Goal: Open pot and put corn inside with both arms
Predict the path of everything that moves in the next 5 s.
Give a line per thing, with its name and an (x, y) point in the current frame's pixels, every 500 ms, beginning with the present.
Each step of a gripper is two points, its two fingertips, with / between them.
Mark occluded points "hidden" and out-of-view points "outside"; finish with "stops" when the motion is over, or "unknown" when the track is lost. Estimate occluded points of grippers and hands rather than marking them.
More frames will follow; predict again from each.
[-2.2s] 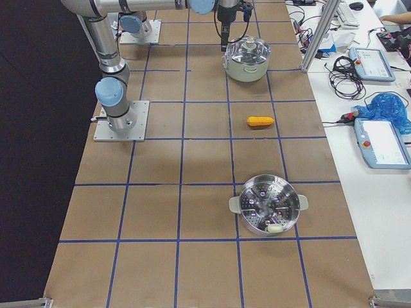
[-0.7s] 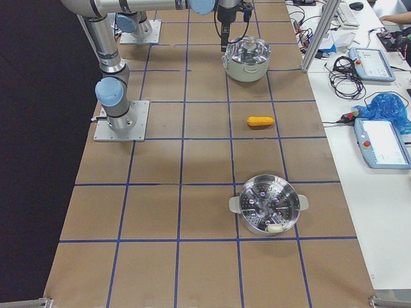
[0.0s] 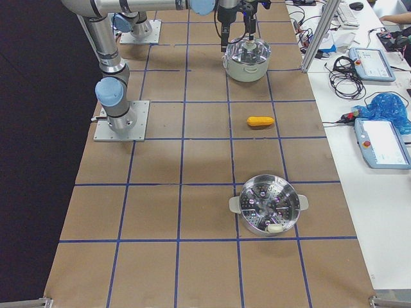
yellow corn cob: (260, 121) (260, 121) (260, 121) (260, 121) (260, 121) (260, 121) (260, 121) (260, 121) (260, 119) (260, 93) (260, 68)
glass pot lid: (249, 49) (249, 49) (249, 49) (249, 49) (249, 49) (250, 43) (251, 30) (248, 25) (245, 25) (245, 28) (244, 30)
robot's left gripper: (247, 32)/(251, 39) (249, 36)/(253, 44) (250, 35)/(254, 43) (250, 37)/(253, 45) (250, 40)/(253, 45) (252, 31)/(254, 35) (254, 5)/(255, 9) (250, 9)/(250, 13) (247, 18)/(246, 22) (246, 20)/(245, 25) (244, 13)/(244, 20)
robot's right gripper: (225, 39)/(223, 51) (225, 39)/(223, 51) (225, 39)/(223, 51) (225, 39)/(223, 51) (225, 39)/(224, 51) (238, 39)/(238, 51) (260, 63)/(261, 76) (262, 99)/(264, 112) (258, 115)/(260, 125) (260, 118)/(261, 124) (264, 79)/(265, 84)

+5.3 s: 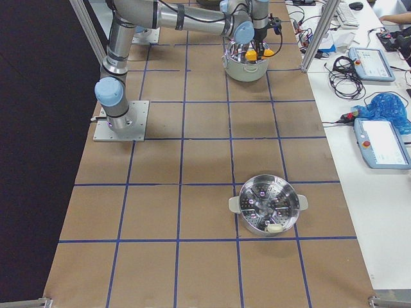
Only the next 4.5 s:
yellow corn cob: (259, 55) (255, 57) (251, 59) stops
robot's left gripper: (240, 4)/(240, 11) outside outside stops
robot's right gripper: (257, 54)/(259, 59) (250, 50)/(251, 55) (247, 58)/(249, 62) (248, 50)/(251, 59) (243, 34)/(245, 45) (224, 31)/(224, 43) (223, 33)/(223, 46) stops

